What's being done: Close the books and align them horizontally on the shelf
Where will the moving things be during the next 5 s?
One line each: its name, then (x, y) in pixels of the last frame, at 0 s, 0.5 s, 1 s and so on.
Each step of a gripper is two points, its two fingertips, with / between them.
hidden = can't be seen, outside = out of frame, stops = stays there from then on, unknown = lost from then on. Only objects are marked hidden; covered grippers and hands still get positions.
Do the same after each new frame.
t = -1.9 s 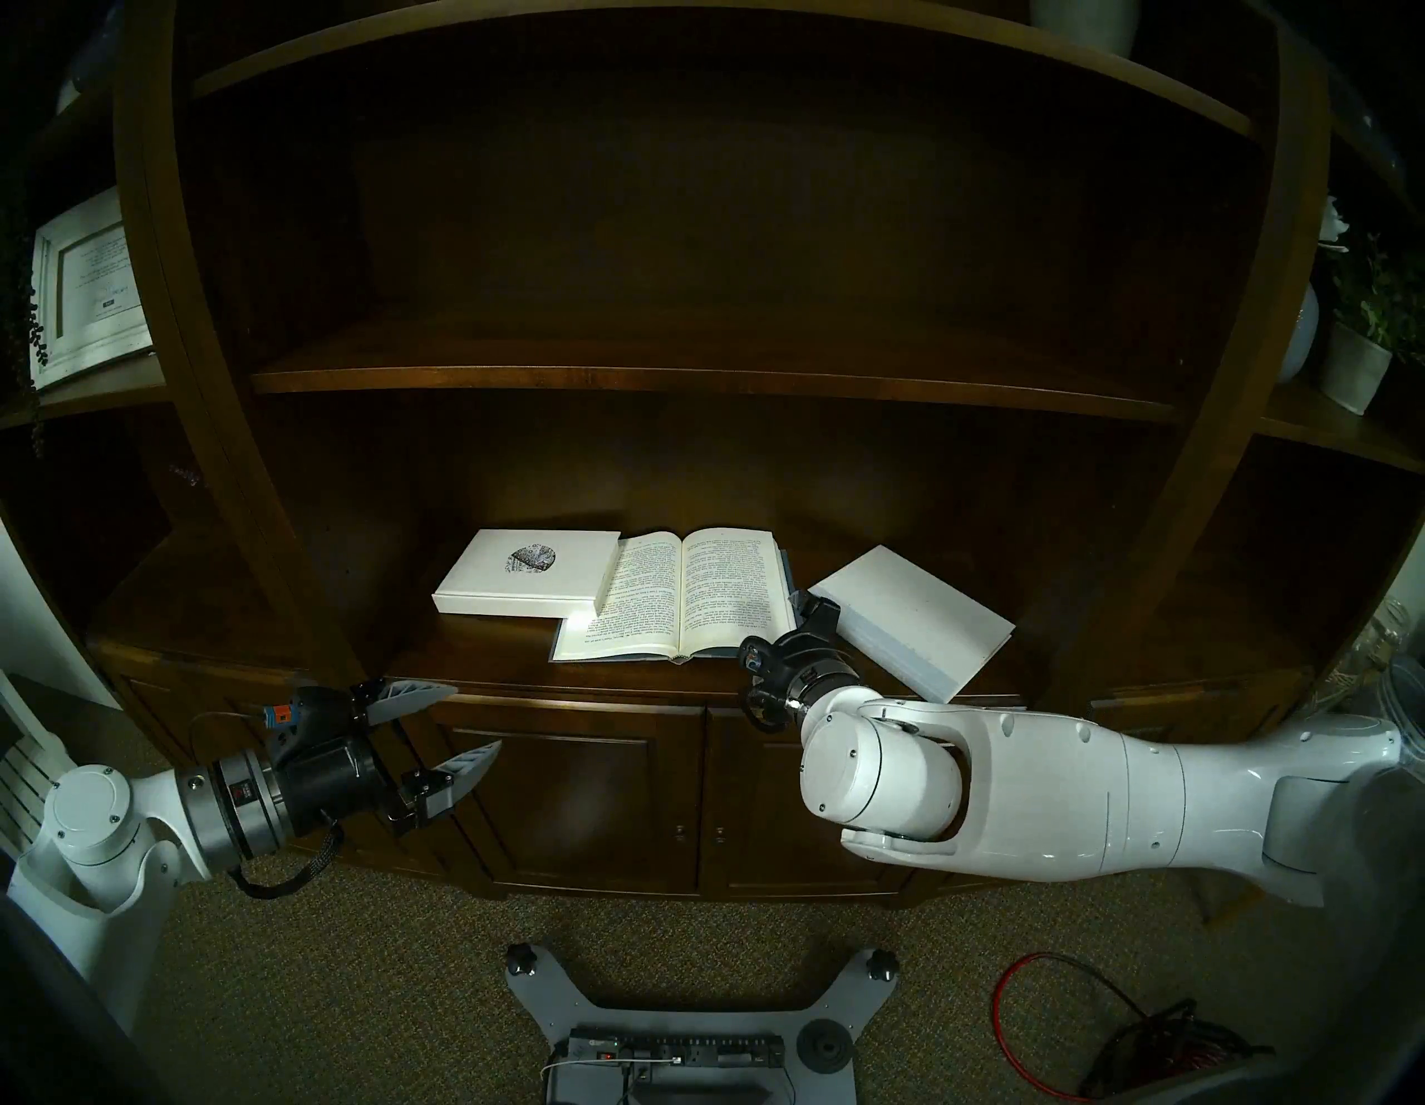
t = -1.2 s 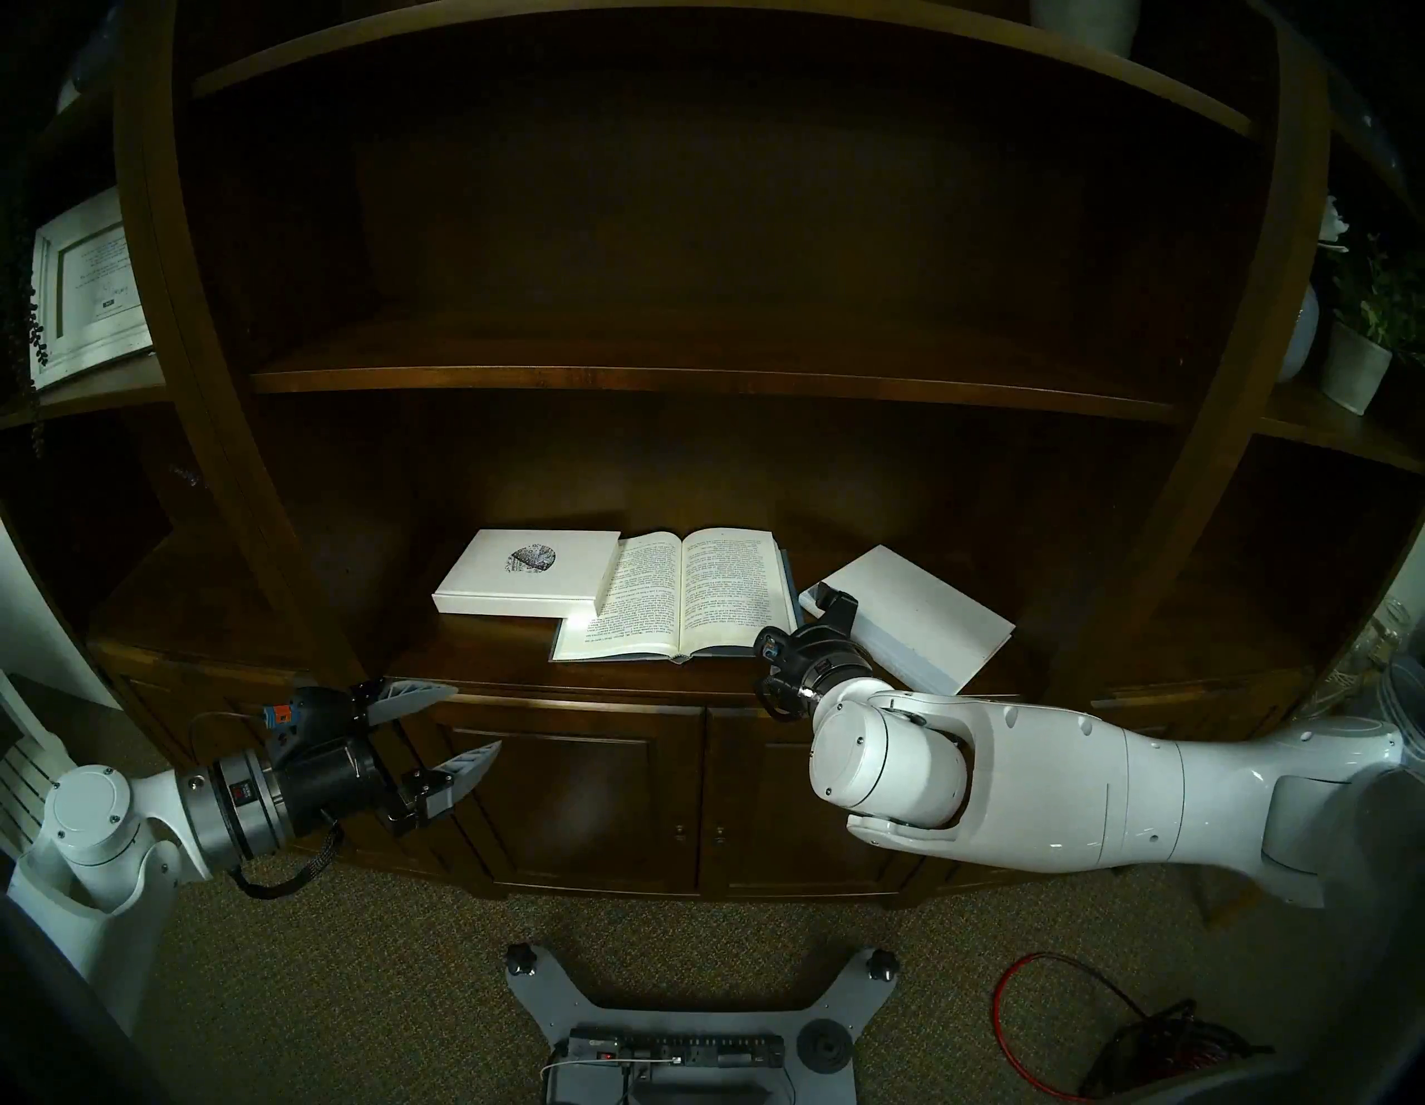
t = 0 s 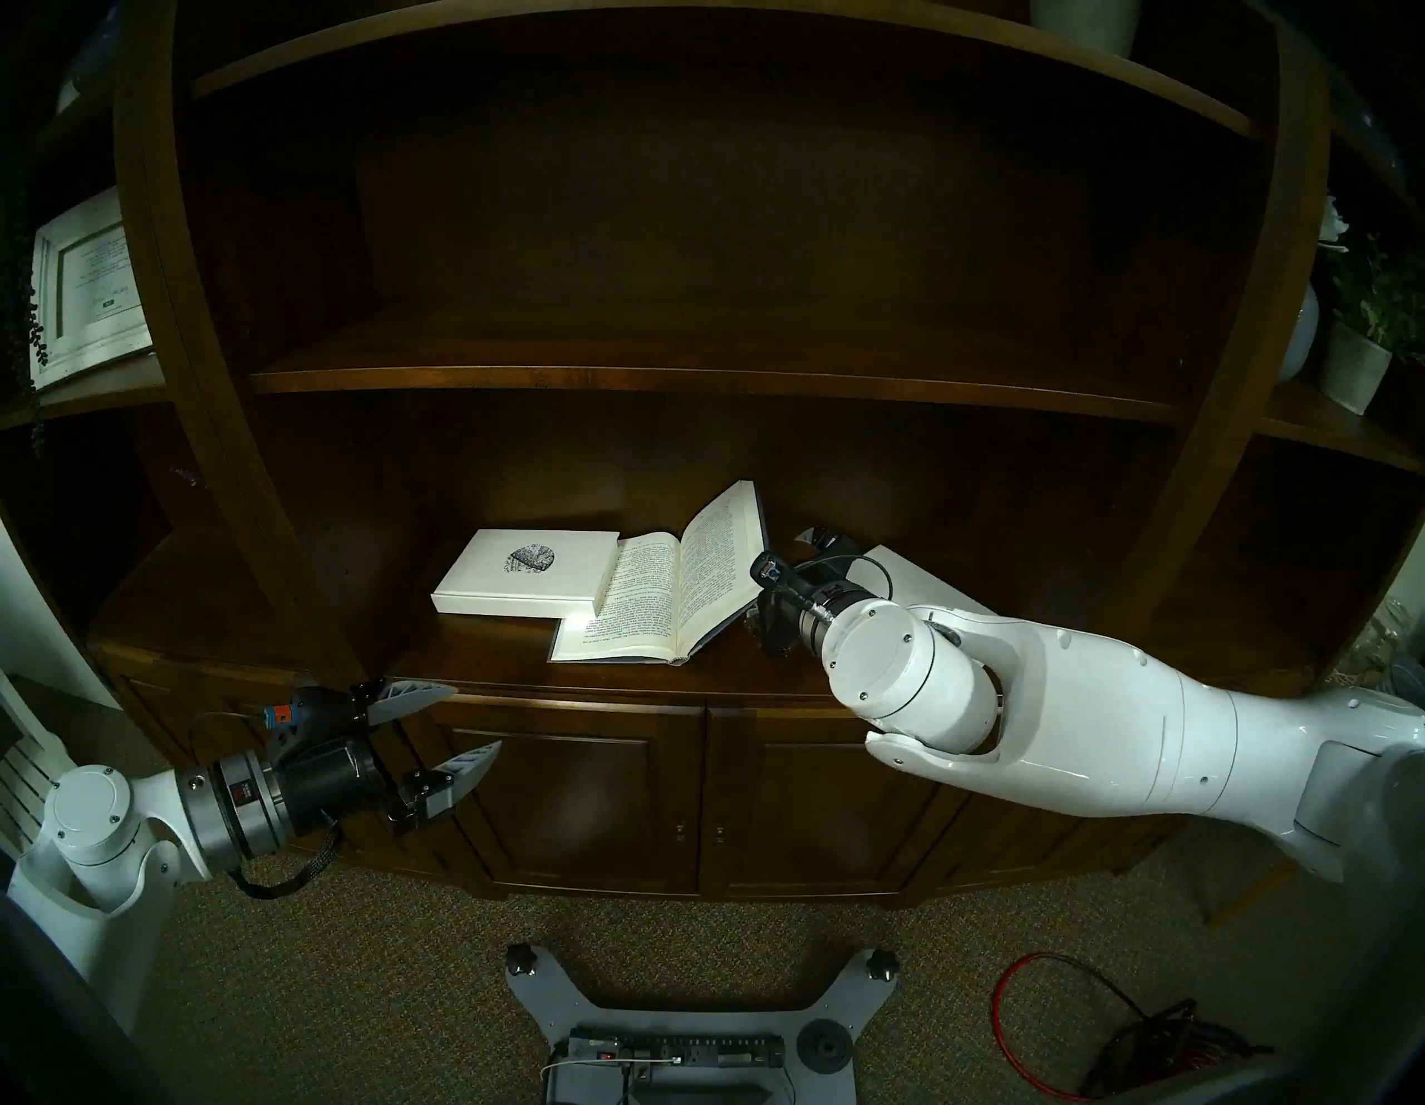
blue hardcover book: (670, 581) (670, 581) (669, 581) (654, 583) (628, 583) (617, 585) stops
robot's right gripper: (807, 550)/(764, 605) (822, 540)/(775, 592) (814, 555)/(769, 604) (782, 533)/(737, 581) (737, 515)/(692, 560) (713, 520)/(669, 564) (790, 555)/(746, 601) (859, 565)/(811, 600) (890, 555)/(839, 574) (896, 568)/(846, 581) (889, 579)/(841, 589)

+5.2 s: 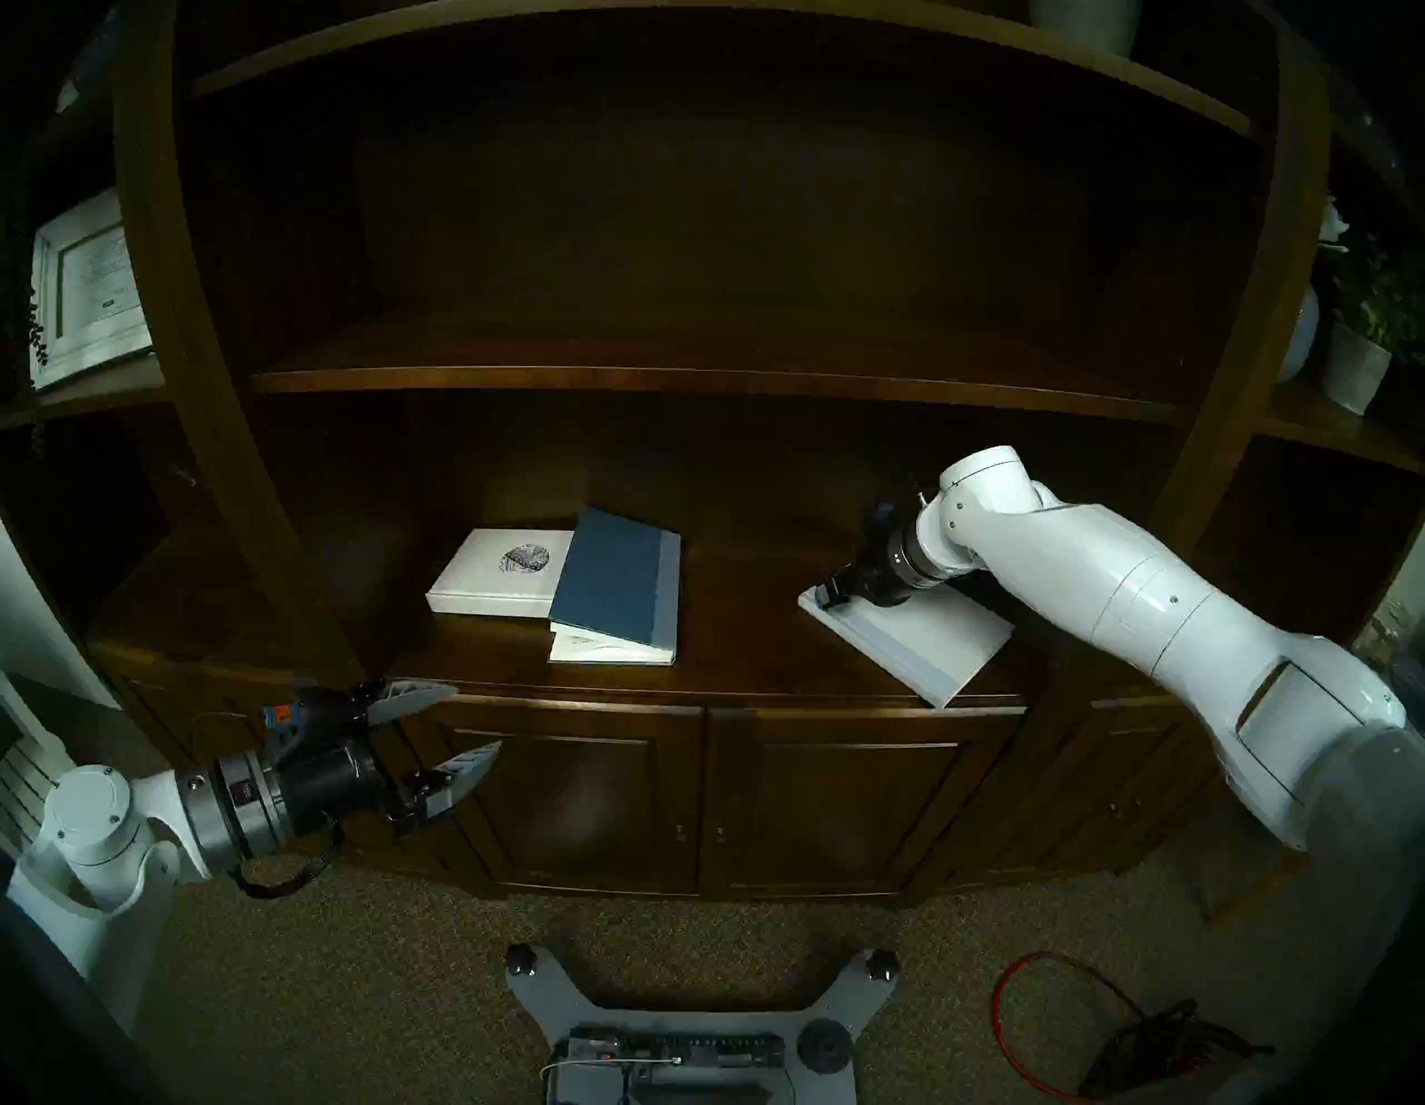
robot's right gripper: (878, 587)/(830, 597) (870, 602)/(822, 615) (907, 563)/(857, 573) (900, 559)/(850, 568) (900, 549)/(851, 558) (900, 550)/(852, 557) (881, 555)/(834, 562) (853, 565)/(808, 579) (845, 545)/(802, 567) (878, 548)/(833, 568) (909, 583)/(866, 603)

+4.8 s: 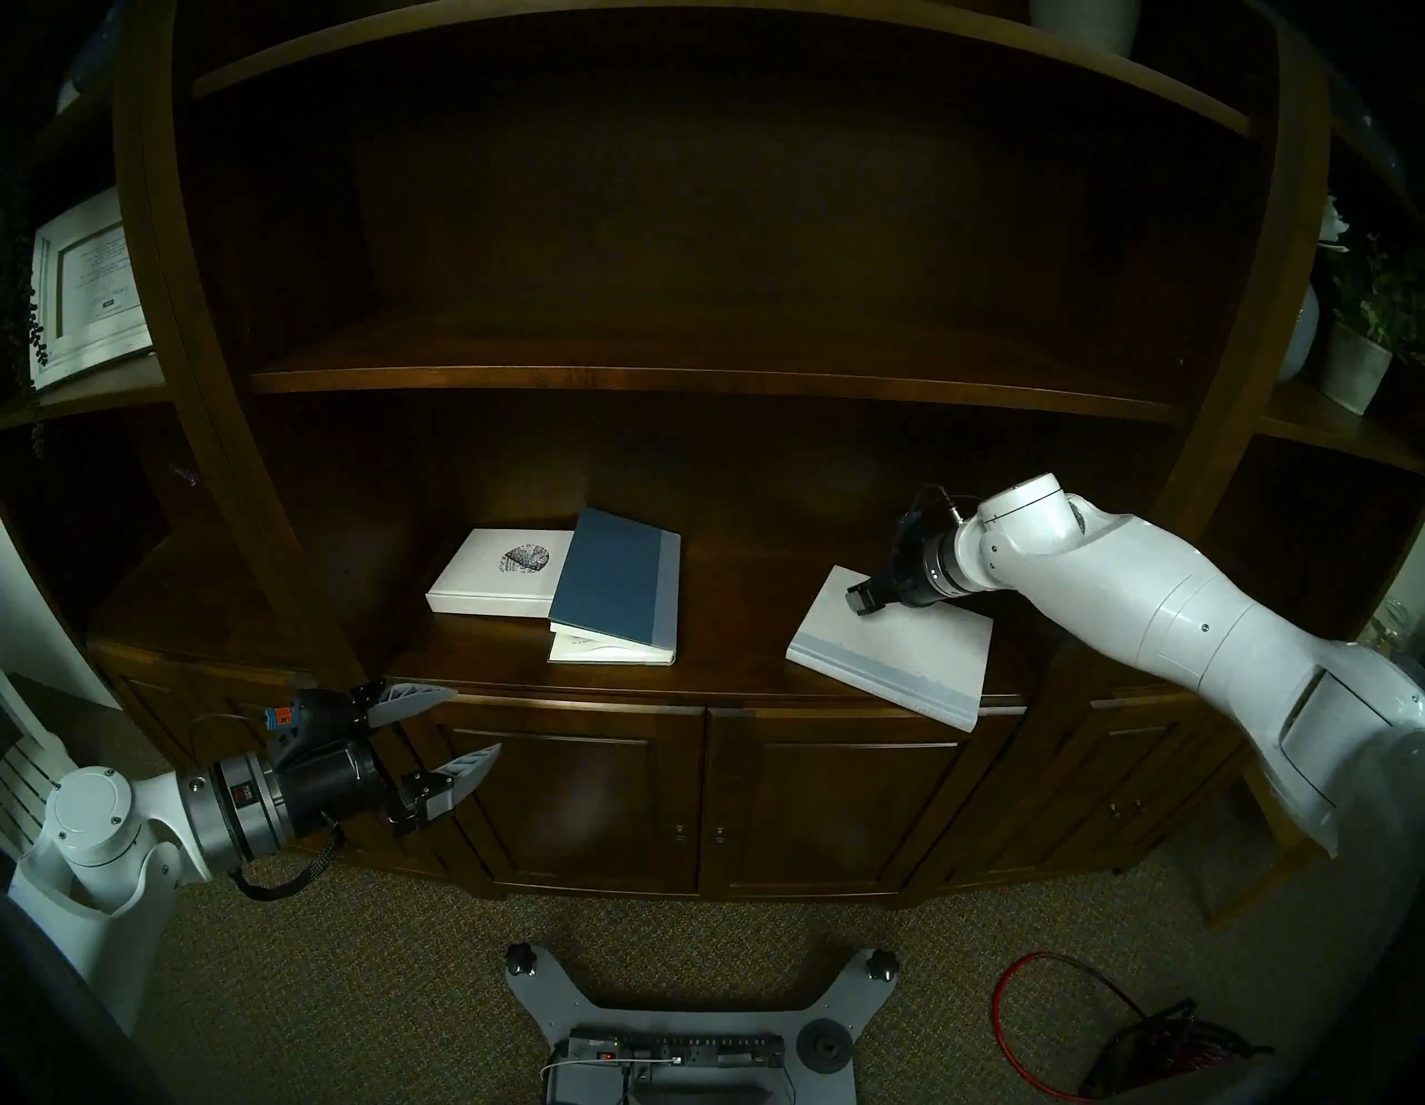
robot's right gripper: (906, 576)/(862, 596) (907, 587)/(865, 610) (907, 620)/(869, 647) (913, 674)/(879, 710) (961, 727)/(926, 765) (1007, 692)/(963, 718) (988, 662)/(941, 681) (967, 642)/(918, 663) (944, 655)/(899, 682) (936, 704)/(892, 735) (939, 710)/(894, 735)

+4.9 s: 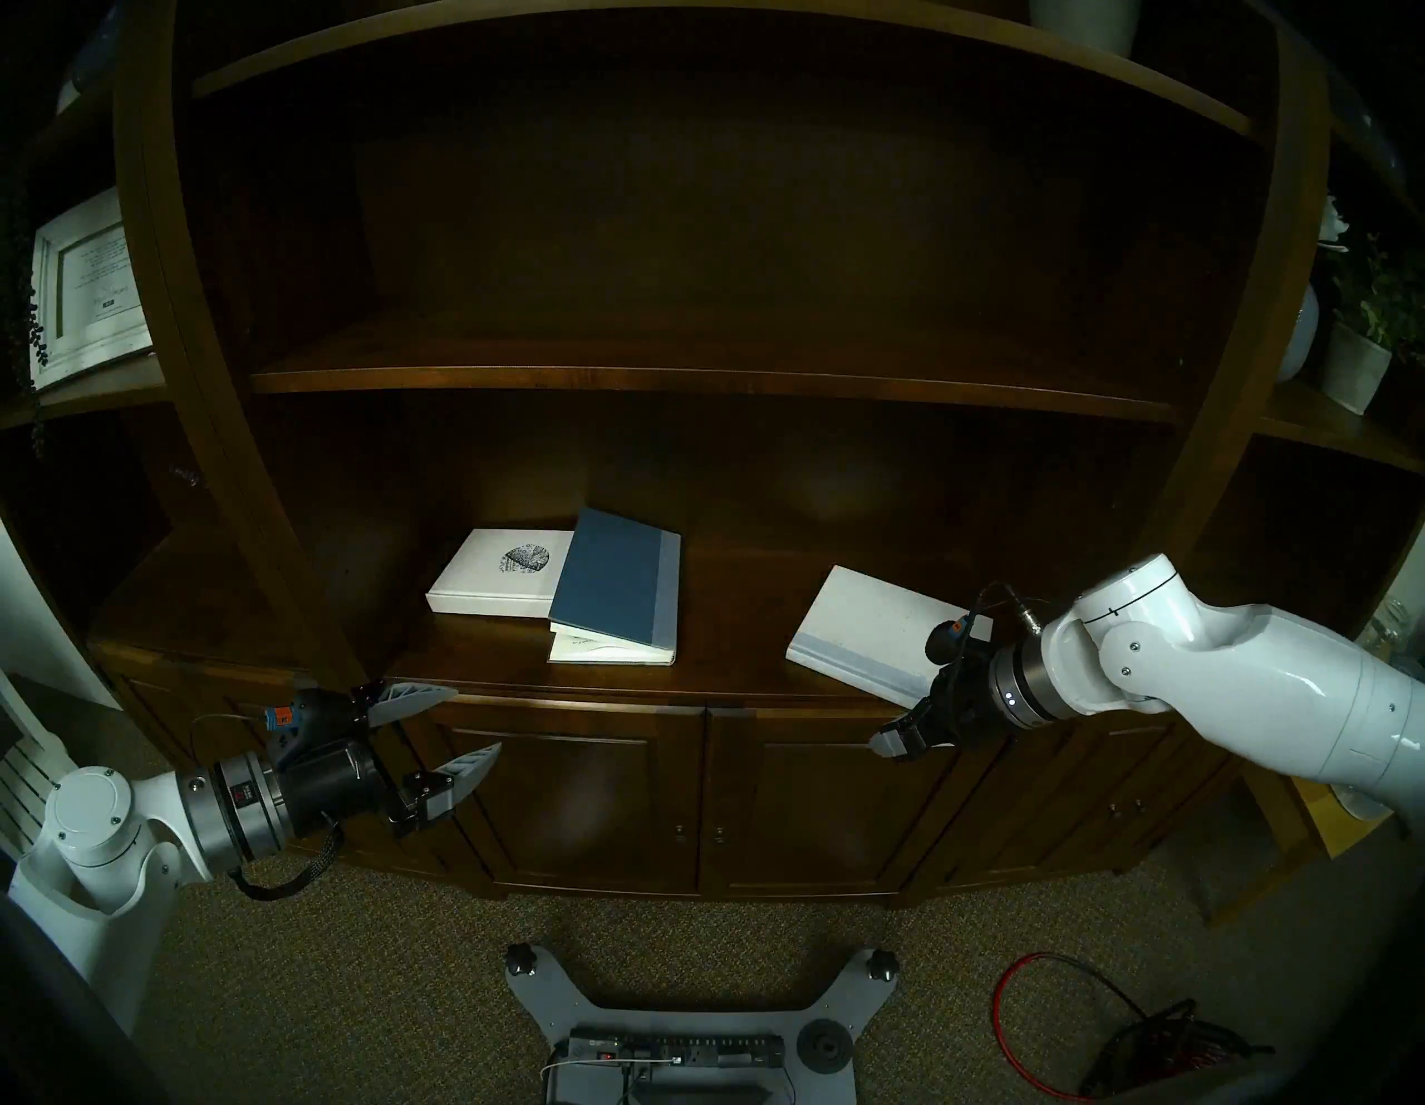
white book with grey spine: (893, 646) (893, 633) (898, 622) (902, 610) (890, 597) stops
robot's right gripper: (940, 709)/(894, 736) (936, 702)/(889, 728) (948, 687)/(901, 714) (965, 653)/(918, 677) (936, 640)/(890, 666) (927, 629)/(879, 659) (917, 639)/(869, 672) (915, 623)/(868, 660) (909, 587)/(865, 614) (842, 594)/(806, 620) (779, 597)/(742, 632)

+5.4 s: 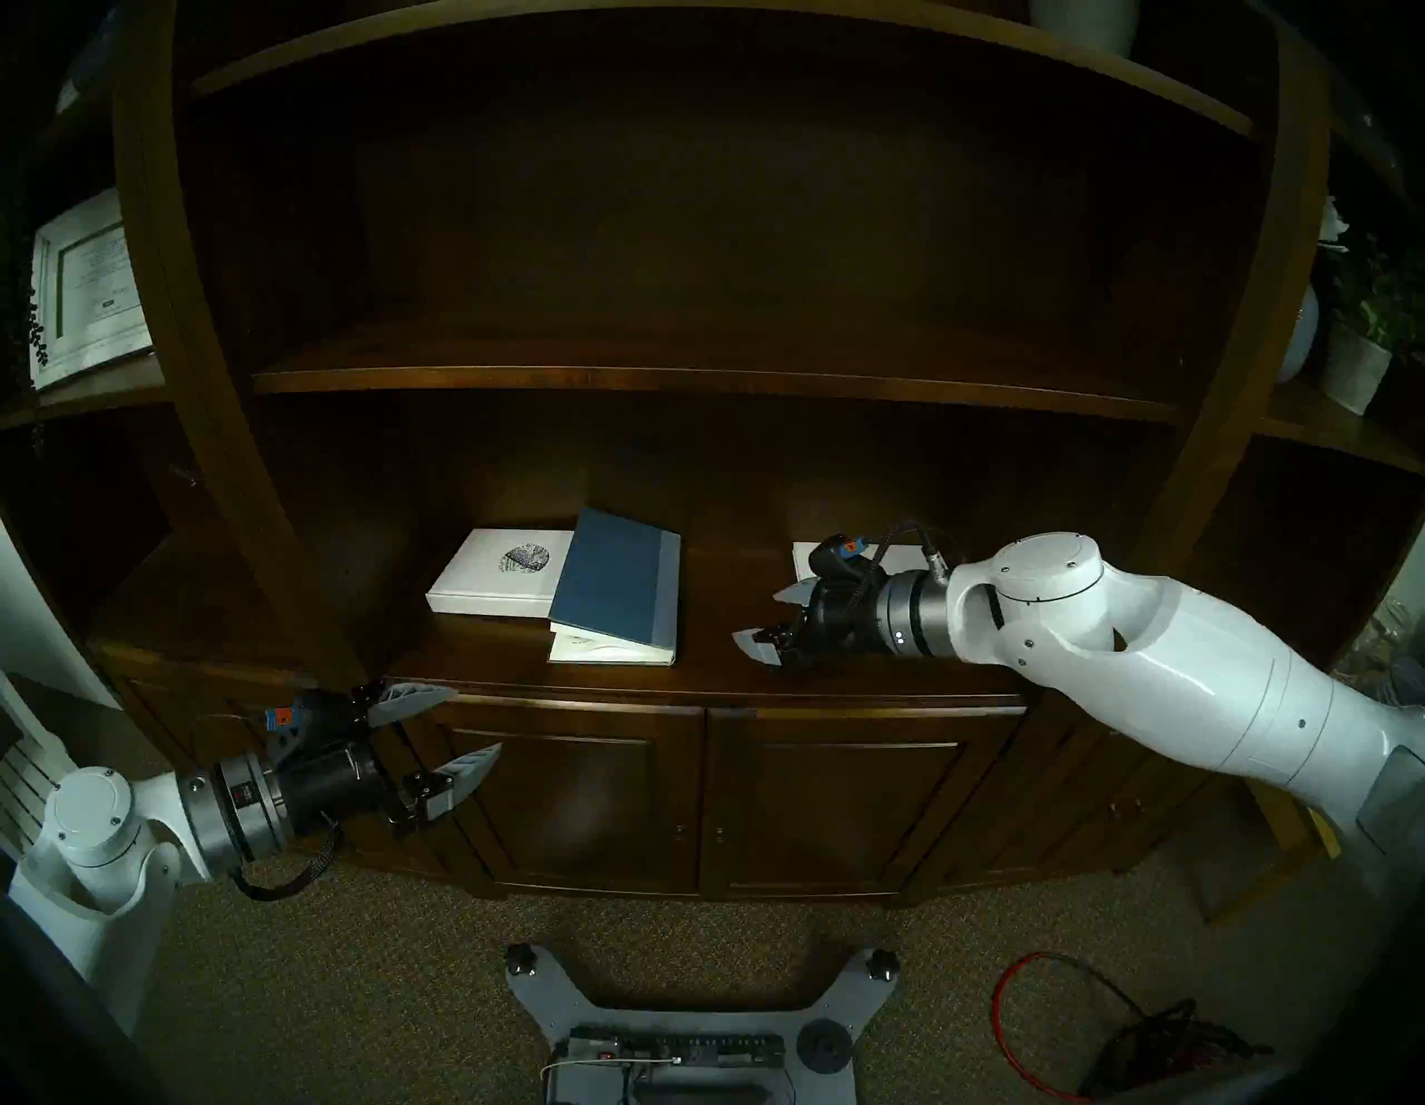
robot's left gripper: (416, 703)/(456, 759) (416, 703)/(456, 759) (416, 703)/(456, 759) (422, 697)/(464, 753) (464, 678)/(511, 721) (481, 652)/(529, 684) (491, 644)/(541, 667) (490, 634)/(541, 647) (506, 632)/(556, 637) (524, 636)/(573, 634) (544, 619)/(592, 610)
robot's right gripper: (798, 597)/(760, 635) (816, 607)/(779, 645) (819, 606)/(782, 645) (820, 606)/(783, 644) (820, 608)/(783, 646) stops

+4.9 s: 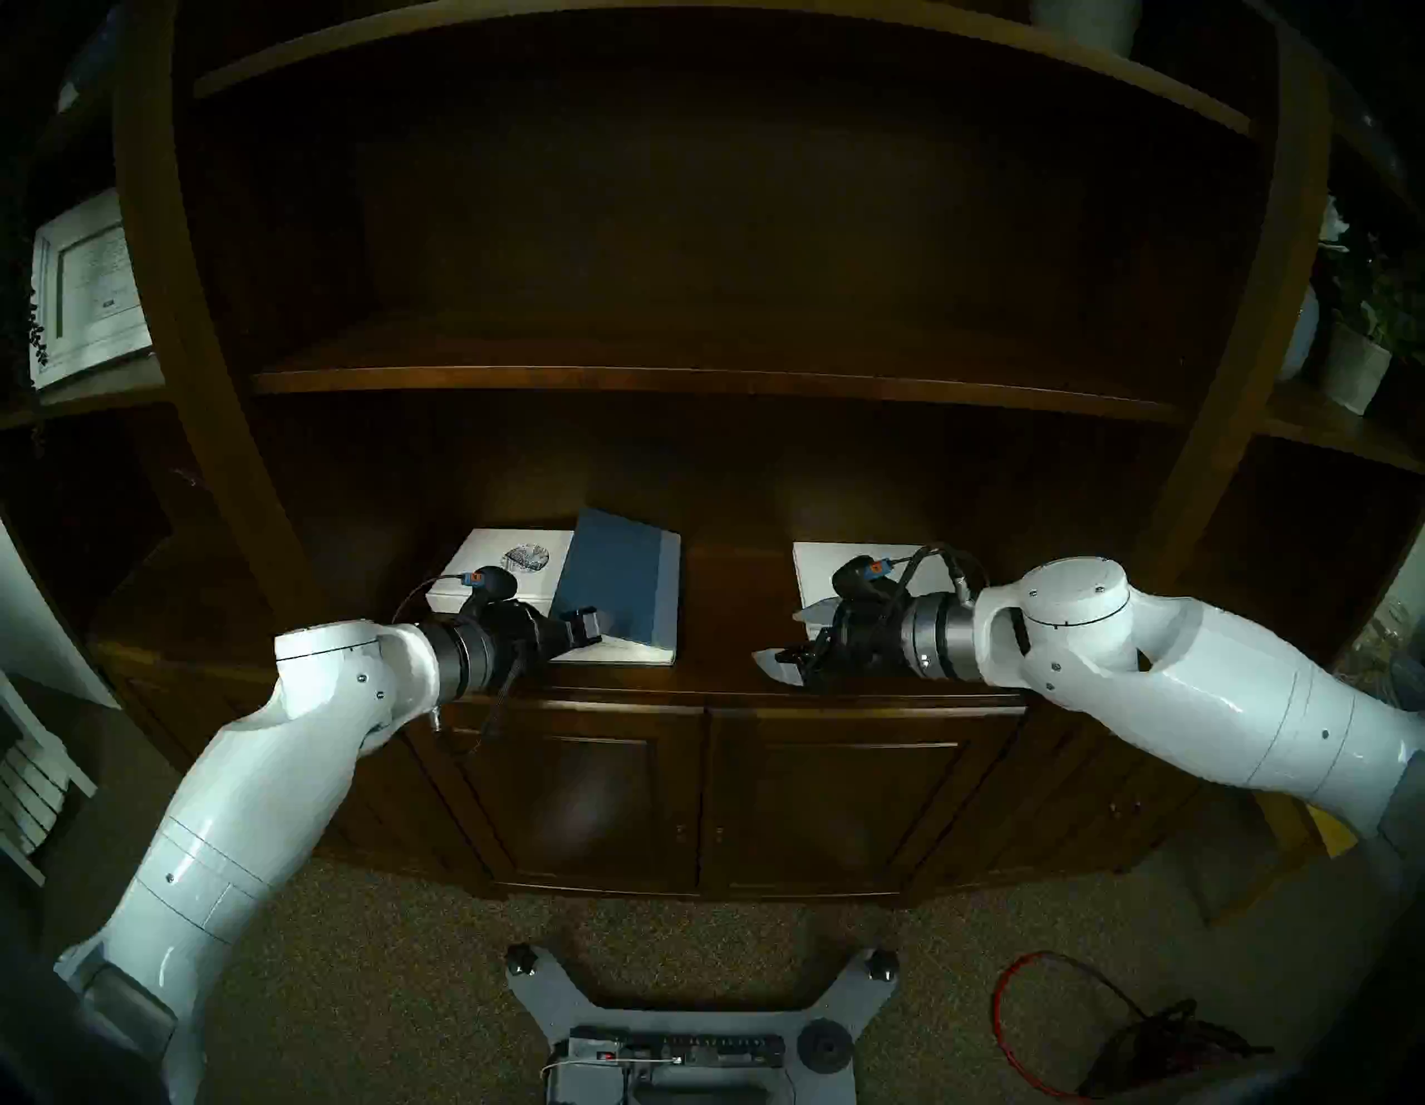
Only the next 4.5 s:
blue hardcover book: (617, 588) (623, 585) (651, 584) (684, 586) (691, 591) (699, 597) stops
robot's left gripper: (540, 627)/(588, 620) (565, 605)/(598, 596) (603, 598)/(616, 594) (668, 596)/(680, 592) (665, 603)/(676, 599) (619, 587)/(662, 582) (641, 554)/(685, 561) (698, 645)/(739, 684) (696, 632)/(728, 696) (680, 637)/(709, 709)

